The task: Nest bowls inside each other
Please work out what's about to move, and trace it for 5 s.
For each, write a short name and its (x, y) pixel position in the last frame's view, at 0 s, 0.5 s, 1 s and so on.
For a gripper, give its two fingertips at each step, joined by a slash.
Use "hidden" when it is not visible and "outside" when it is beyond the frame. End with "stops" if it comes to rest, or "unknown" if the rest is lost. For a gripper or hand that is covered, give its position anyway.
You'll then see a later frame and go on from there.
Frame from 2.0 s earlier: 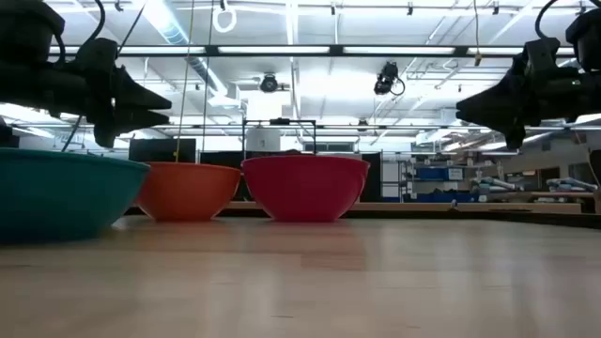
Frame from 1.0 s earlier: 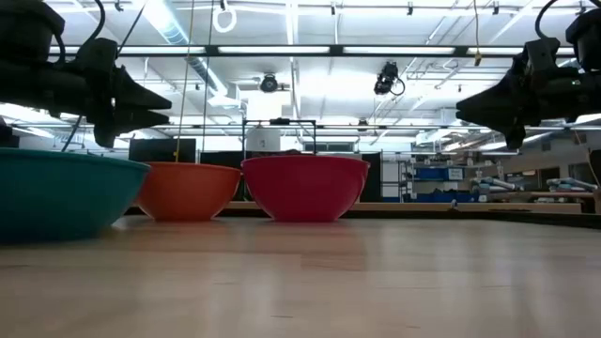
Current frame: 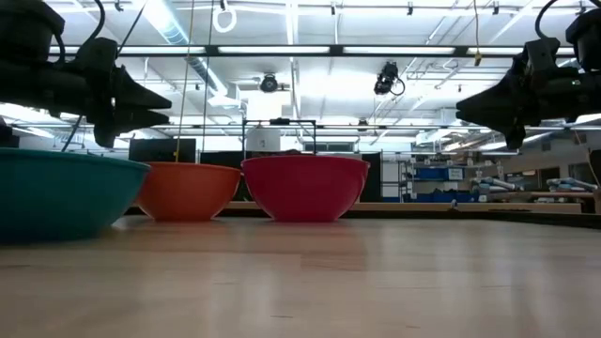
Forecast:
large pink bowl: (305, 188) (305, 188) (305, 188) (305, 188) (305, 188) (305, 188) (305, 188) (305, 188) (305, 188) (311, 188) (321, 188)
orange bowl: (185, 192) (185, 192) (185, 192) (185, 192) (185, 192) (185, 192) (185, 192) (185, 192) (185, 192) (191, 192) (201, 192)
robot's left gripper: (167, 118)/(170, 104) (168, 83)/(168, 61) (166, 67)/(162, 42) (161, 57)/(156, 32) (171, 77)/(176, 57) (149, 103)/(164, 91) (144, 121)/(161, 111) (130, 125)/(149, 119) (107, 149)/(128, 149) (95, 165)/(116, 167) (114, 183)/(133, 184)
robot's right gripper: (456, 109)/(456, 117) (456, 109)/(456, 116) (465, 62)/(464, 72) (445, 41)/(443, 53) (355, 47)/(357, 56) (310, 74)/(314, 82) (260, 60)/(265, 68) (215, 70)/(221, 77) (223, 82)/(228, 89) stops

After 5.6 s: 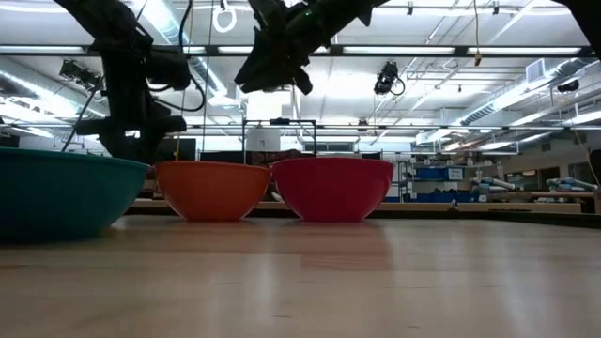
large pink bowl: (332, 189) (332, 189) (332, 189) (332, 189) (334, 189) (340, 189) (348, 189) stops
orange bowl: (213, 192) (213, 192) (213, 192) (213, 192) (214, 192) (220, 168) (228, 138) (264, 113) (333, 136) (347, 166) hidden
robot's left gripper: (131, 173)/(148, 174) (128, 130)/(144, 130) (147, 102)/(162, 95) (154, 92)/(166, 83) (155, 90)/(166, 79) (162, 83)/(173, 70) (165, 79)/(175, 65) (173, 58)/(182, 43) (187, 66)/(196, 53) (188, 67)/(197, 52) (182, 77)/(191, 61)
robot's right gripper: (236, 83)/(242, 90) (229, 99)/(235, 103) (211, 51)/(218, 56) (218, 132)/(223, 134) (223, 183)/(225, 176) (228, 197)/(228, 194) (218, 173)/(218, 172) (243, 110)/(244, 110) (314, 140)/(314, 140) (334, 185)/(335, 184) (337, 152)/(344, 154)

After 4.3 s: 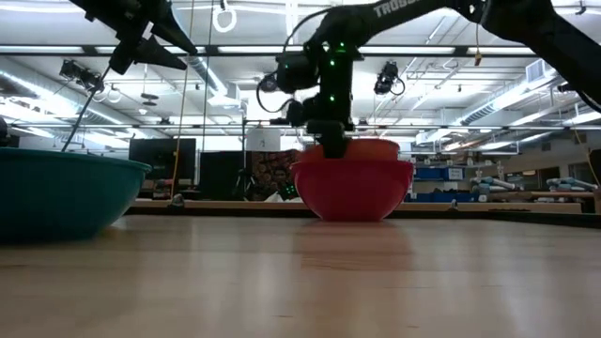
lime green bowl: hidden hidden hidden hidden hidden hidden hidden (158, 191) (165, 188) (175, 187) (202, 172)
robot's left gripper: (186, 67)/(196, 53) (185, 70)/(195, 56) (161, 109)/(172, 96) (128, 145)/(137, 134) (102, 156)/(111, 149) (156, 186)/(161, 181) (205, 149)/(213, 137) (145, 113)/(155, 104) (127, 121)/(140, 113) (130, 120)/(144, 109) (146, 108)/(158, 95)
robot's right gripper: (332, 175)/(332, 175) (342, 180)/(347, 180) (306, 104)/(314, 110) (267, 71)/(277, 83) (265, 70)/(275, 80) (279, 78)/(289, 87) (291, 93)/(303, 101) (233, 131)/(248, 142) (209, 167)/(227, 178) (219, 197)/(237, 204) (237, 198)/(237, 198)

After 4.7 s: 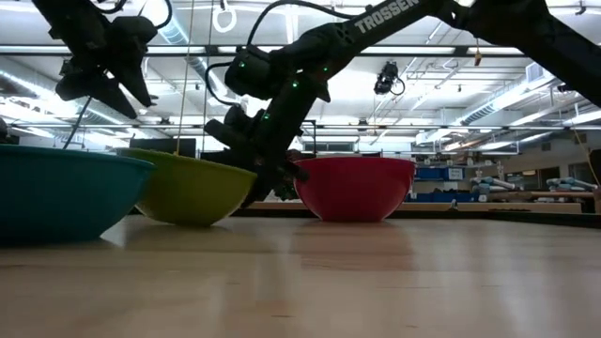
lime green bowl: (186, 188) (213, 162) (245, 130) (296, 99) (337, 151) (359, 177) hidden hidden hidden hidden hidden
teal bowl: (42, 194) (31, 194) (23, 194) (23, 194) (23, 194) (23, 194) (23, 194) (23, 194) (23, 194) (28, 194) (42, 194)
robot's left gripper: (136, 117)/(149, 106) (155, 103)/(166, 89) (191, 66)/(199, 49) (201, 42)/(205, 22) (201, 55)/(206, 35) (208, 64)/(213, 43) (204, 67)/(209, 46) (167, 99)/(171, 75) (129, 116)/(121, 81) (82, 169)/(66, 151) (115, 179)/(113, 172)
robot's right gripper: (227, 201)/(239, 205) (248, 194)/(249, 194) (269, 133)/(269, 133) (322, 98)/(323, 98) (363, 144)/(364, 144) (378, 171)/(383, 172) (366, 144)/(385, 149) (327, 88)/(345, 103) (300, 75)/(315, 94) (310, 91)/(325, 107) (358, 72)/(372, 80)

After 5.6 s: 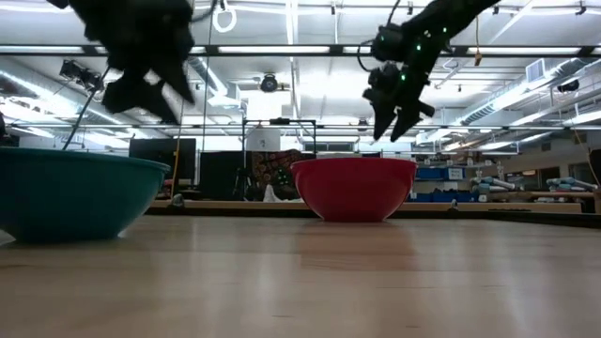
teal bowl: (64, 195) (64, 195) (64, 195) (64, 195) (64, 195) (133, 196) (143, 196) (148, 196) (154, 196) (174, 197) (221, 187)
robot's left gripper: (180, 125)/(194, 104) (232, 61)/(242, 28) (219, 73)/(228, 40) (103, 156)/(99, 136) (92, 191)/(81, 182) (186, 184)/(200, 171) (192, 121)/(202, 102) (178, 78)/(187, 59) (185, 66)/(195, 46) (193, 54)/(201, 32) (132, 97)/(142, 78)
robot's right gripper: (375, 139)/(390, 142) (375, 172)/(388, 171) (369, 152)/(382, 152) (343, 76)/(355, 85) (324, 64)/(337, 77) (332, 73)/(345, 83) (310, 79)/(321, 95) (227, 100)/(242, 120) (200, 185)/(219, 191) (214, 189)/(217, 190) (239, 170)/(240, 171)

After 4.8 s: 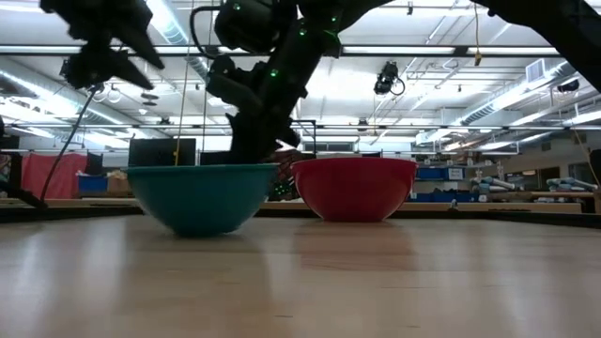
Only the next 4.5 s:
teal bowl: (201, 199) (252, 168) (314, 151) hidden hidden hidden hidden hidden hidden hidden
small pink bowl: hidden hidden hidden hidden hidden hidden hidden (74, 207) (125, 207) (125, 207)
robot's left gripper: (153, 87)/(163, 68) (129, 102)/(139, 84) (112, 112)/(122, 93) (97, 125)/(99, 105) (18, 164)/outside outside outside (102, 211)/(100, 199) (169, 148)/(173, 127) (197, 48)/(199, 25)
robot's right gripper: (229, 178)/(230, 178) (264, 145)/(265, 146) (343, 139)/(344, 140) (362, 173)/(364, 173) (350, 146)/(360, 150) (356, 79)/(367, 85) (344, 42)/(355, 50) (345, 38)/(355, 48) (349, 56)/(357, 67) (300, 83)/(309, 104)

